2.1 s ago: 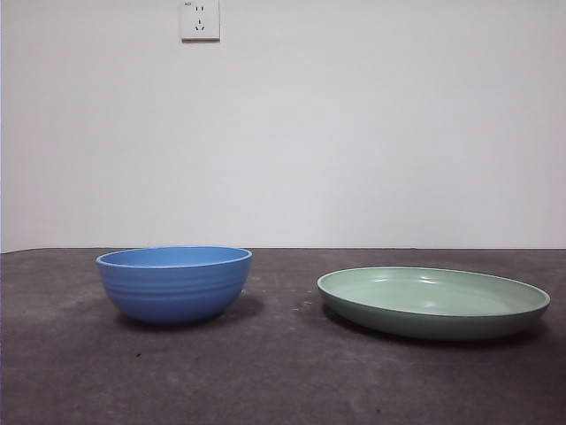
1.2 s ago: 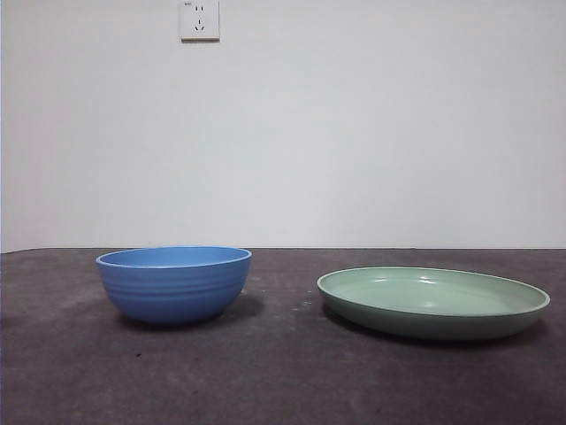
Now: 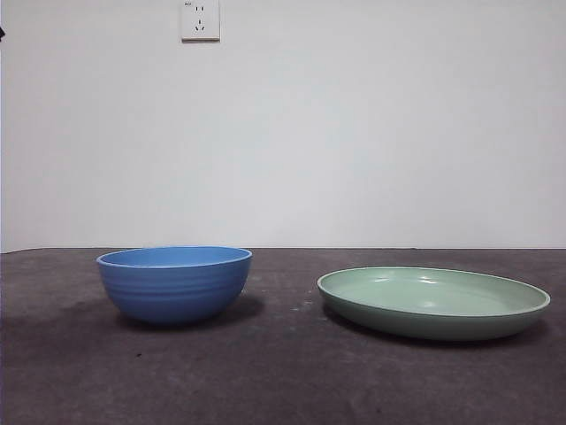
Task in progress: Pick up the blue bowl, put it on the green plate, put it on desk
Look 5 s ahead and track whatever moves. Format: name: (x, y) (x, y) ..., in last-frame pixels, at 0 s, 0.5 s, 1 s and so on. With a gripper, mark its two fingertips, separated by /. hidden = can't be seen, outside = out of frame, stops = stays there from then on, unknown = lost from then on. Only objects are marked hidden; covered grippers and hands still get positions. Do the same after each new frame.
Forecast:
blue bowl: (174, 284) (174, 284) (174, 284) (174, 284) (174, 284) (174, 284) (175, 283) (175, 282) (211, 202) (299, 132) (376, 177)
left gripper: (1, 38)/(4, 34) (8, 17)/(15, 12) outside (23, 73)/(79, 14) (63, 152)/(125, 127) (88, 246)/(150, 233) (102, 267)/(145, 260) (117, 269)/(133, 266) (151, 192)/(162, 188) (235, 132)/(247, 126) (311, 178)/(321, 173)
right gripper: outside outside (558, 5)/(564, 12) (559, 5)/(564, 23) stops

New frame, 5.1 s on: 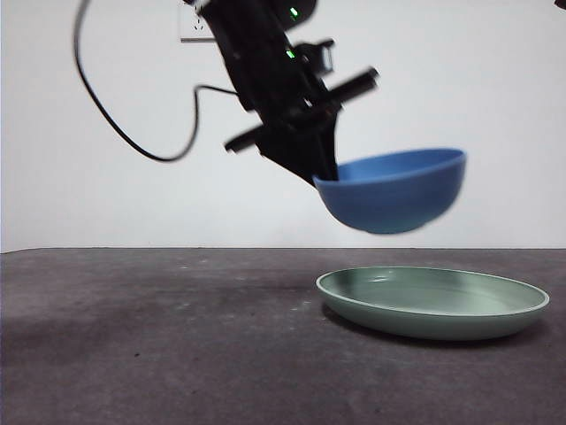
blue bowl: (391, 189) (416, 268) (424, 276) (424, 276) (424, 276) (424, 276) (424, 276) (424, 276) (424, 276) (425, 277) (400, 237)
green plate: (433, 303) (433, 303) (433, 303) (433, 303) (433, 303) (433, 303) (433, 303) (433, 303) (433, 303) (435, 304) (409, 265)
left gripper: (325, 191)/(335, 186) (349, 264)/(358, 260) (352, 271)/(369, 261) (329, 185)/(357, 171) (246, 43)/(280, 23) (167, 41)/(199, 13) (149, 89)/(174, 42) stops
right gripper: (558, 6)/(564, 24) (558, 6)/(564, 24) (558, 6)/(564, 24) (558, 6)/(564, 24) (558, 6)/(564, 24) (560, 10)/(564, 28) (563, 25)/(564, 43) (541, 165)/(564, 176) (514, 250)/(549, 260) (511, 291)/(531, 296) (490, 259)/(498, 261)

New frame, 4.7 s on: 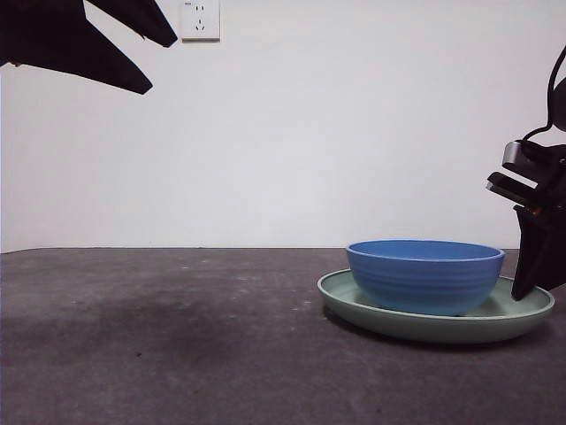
blue bowl: (425, 277) (384, 211) (311, 204) (269, 255) (262, 279) stops
green plate: (436, 305) (391, 239) (316, 233) (274, 284) (268, 306) stops
left gripper: (149, 89)/(174, 42) (149, 89)/(174, 42) (149, 89)/(174, 42) (148, 90)/(173, 43) (148, 90)/(172, 43) (148, 90)/(172, 43) (148, 90)/(172, 43) (148, 89)/(171, 46) (151, 81)/(165, 56) (154, 75)/(161, 63) (155, 73)/(161, 65)
right gripper: (516, 297)/(525, 299) (473, 234)/(481, 237) (403, 226)/(411, 229) (365, 274)/(374, 276) (365, 260)/(383, 269) (401, 133)/(427, 155) (427, 48)/(459, 80) (432, 64)/(460, 98) (437, 70)/(455, 92) (438, 72)/(449, 85) (435, 71)/(443, 80)

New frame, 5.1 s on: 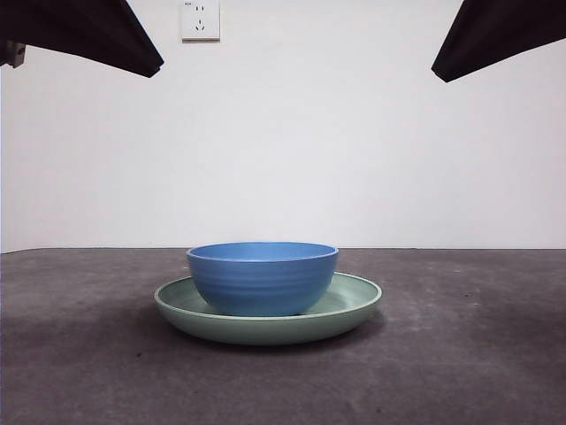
left gripper: (155, 73)/(161, 65) (140, 29)/(145, 21) outside outside outside outside outside outside outside outside outside

